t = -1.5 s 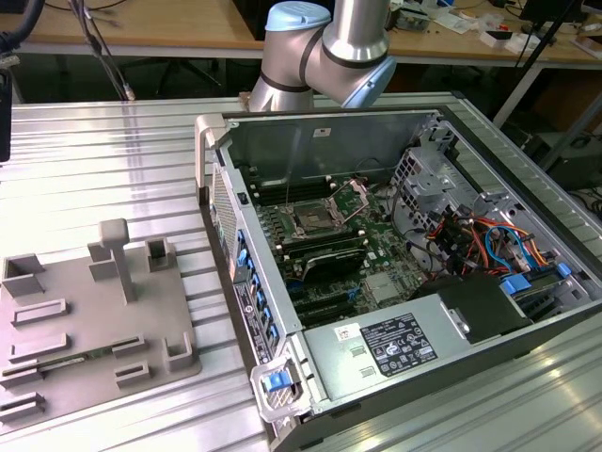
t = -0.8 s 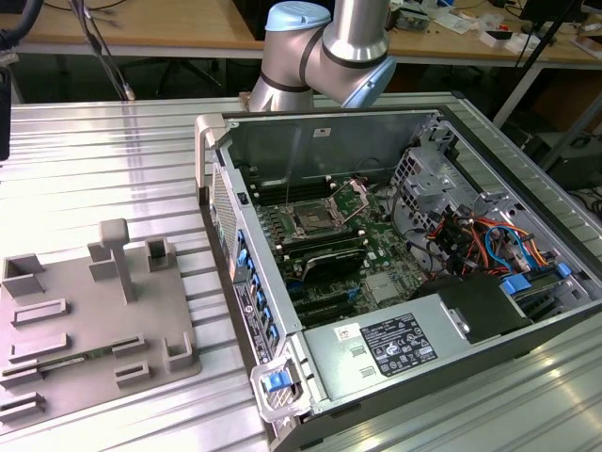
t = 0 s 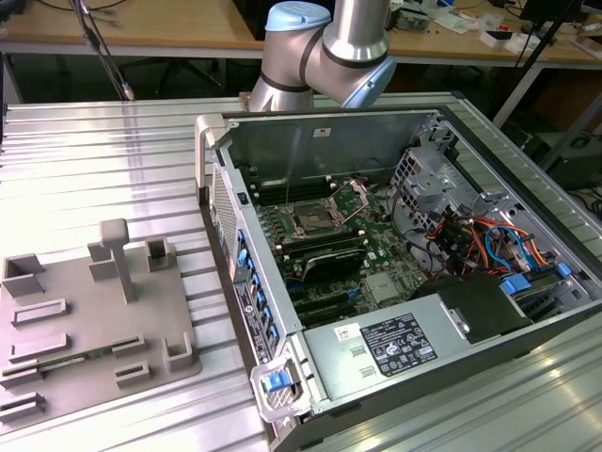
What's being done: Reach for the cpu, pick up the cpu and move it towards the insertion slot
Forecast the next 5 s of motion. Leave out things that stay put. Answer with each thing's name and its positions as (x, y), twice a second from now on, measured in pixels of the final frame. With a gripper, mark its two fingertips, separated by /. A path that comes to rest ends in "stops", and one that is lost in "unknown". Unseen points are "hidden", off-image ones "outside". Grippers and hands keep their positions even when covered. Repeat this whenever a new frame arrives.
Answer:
gripper: outside outside outside outside outside (3, 189)/outside (7, 188)/outside (10, 188)/outside (14, 187)/outside (17, 187)/outside (21, 186)/outside

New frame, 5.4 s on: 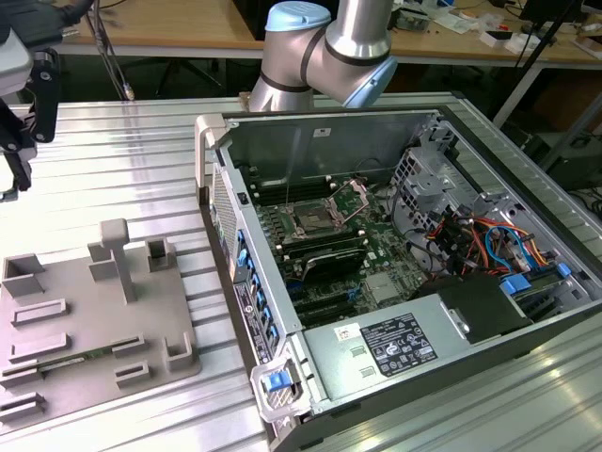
silver square CPU: (0, 182) (0, 181) (0, 181) (0, 180) (0, 180) (3, 179) (6, 179) (11, 179) (17, 178) (26, 177) (31, 177)
gripper: (23, 186)/outside (26, 186)/outside (32, 185)/outside (35, 185)/outside (39, 184)/outside (43, 184)/outside (47, 183)/outside (51, 183)/outside (55, 182)/outside (60, 182)/outside (69, 181)/(3, 189)

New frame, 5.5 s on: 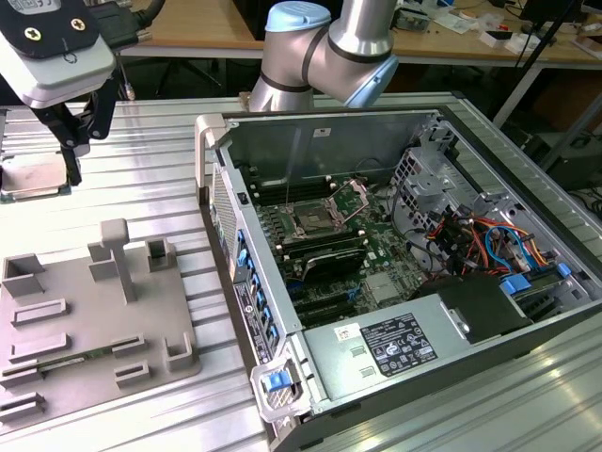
silver square CPU: (35, 176) (39, 176) (43, 176) (46, 175) (51, 175) (57, 174) (62, 174) (67, 173) (72, 173) (77, 172) (79, 172)
gripper: (72, 180)/(6, 189) (75, 180)/(10, 189) (79, 180)/(13, 188) (82, 179)/(17, 188) (87, 179)/(22, 187) (92, 178)/(28, 186) (101, 177)/(39, 185) (107, 176)/(44, 184) (109, 176)/(47, 184) stops

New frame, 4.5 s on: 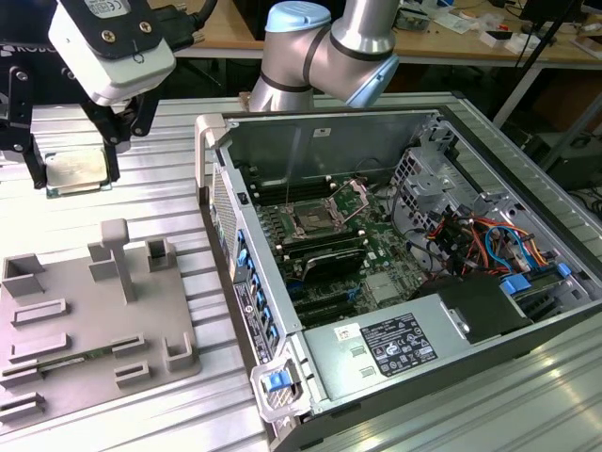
silver square CPU: (77, 172) (79, 172) (83, 172) (87, 171) (96, 171) (102, 170) (106, 169) (112, 169) (116, 169) (119, 168) (123, 168)
gripper: (111, 176)/(49, 184) (112, 176)/(50, 184) (116, 175)/(55, 183) (122, 175)/(61, 183) (129, 174)/(70, 181) (134, 173)/(75, 181) (137, 173)/(79, 180) (141, 172)/(82, 180) (146, 172)/(89, 179) (149, 172)/(92, 179) (151, 171)/(94, 179)

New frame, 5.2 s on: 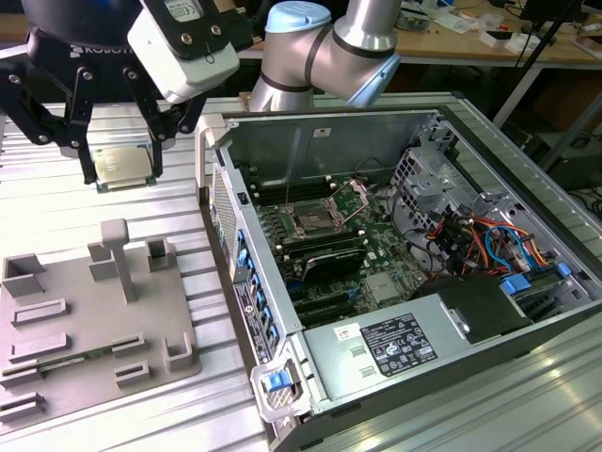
silver square CPU: (124, 168) (127, 168) (133, 167) (139, 166) (144, 166) (148, 166) (152, 165) (157, 165) (161, 164) (164, 164) (167, 164)
gripper: (153, 171)/(96, 178) (157, 171)/(101, 178) (162, 170)/(106, 177) (167, 169)/(112, 177) (172, 169)/(117, 176) (176, 168)/(122, 175) (179, 168)/(126, 175) (184, 167)/(131, 174) (188, 167)/(135, 174) (191, 167)/(138, 174) (193, 166)/(140, 173)

